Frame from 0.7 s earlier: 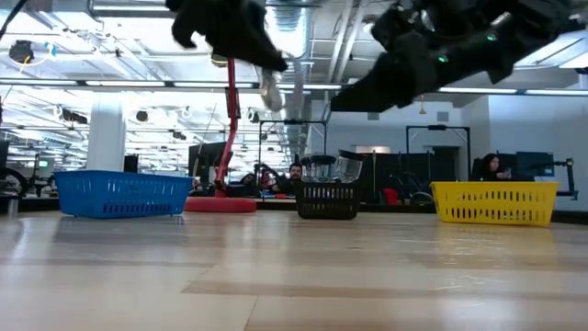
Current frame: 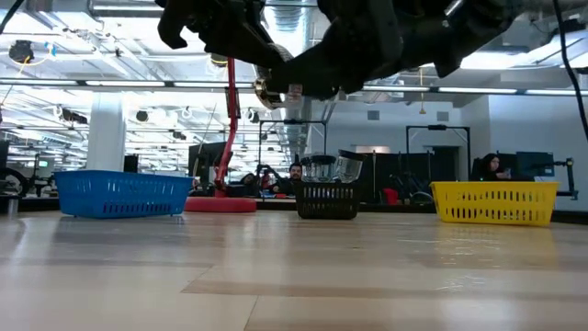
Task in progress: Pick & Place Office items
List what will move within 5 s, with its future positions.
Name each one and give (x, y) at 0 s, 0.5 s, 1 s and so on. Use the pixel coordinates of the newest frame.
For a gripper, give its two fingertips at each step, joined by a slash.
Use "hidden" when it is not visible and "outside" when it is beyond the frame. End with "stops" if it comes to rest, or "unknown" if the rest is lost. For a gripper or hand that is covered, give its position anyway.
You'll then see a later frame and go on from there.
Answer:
wristwatch with pale strap: (277, 81) (357, 105) (436, 129) (471, 165) (464, 188) hidden hidden hidden hidden hidden hidden
robot's left gripper: (284, 64)/(281, 66) (286, 63)/(280, 66) (285, 64)/(281, 65) (286, 63)/(282, 63) (286, 63)/(282, 63) (287, 62)/(283, 62) (236, 11)/(230, 0) (159, 33)/(151, 20) (154, 57)/(145, 46) (158, 70)/(150, 61) (162, 86)/(153, 77)
robot's right gripper: (270, 76)/(266, 84) (284, 85)/(283, 85) (408, 109)/(408, 109) (457, 154)/(456, 153) (478, 185)/(474, 179) (477, 136)/(472, 133) (443, 61)/(436, 70) (463, 37)/(451, 49) (479, 43)/(465, 55) (473, 75)/(460, 82) (472, 74)/(459, 83)

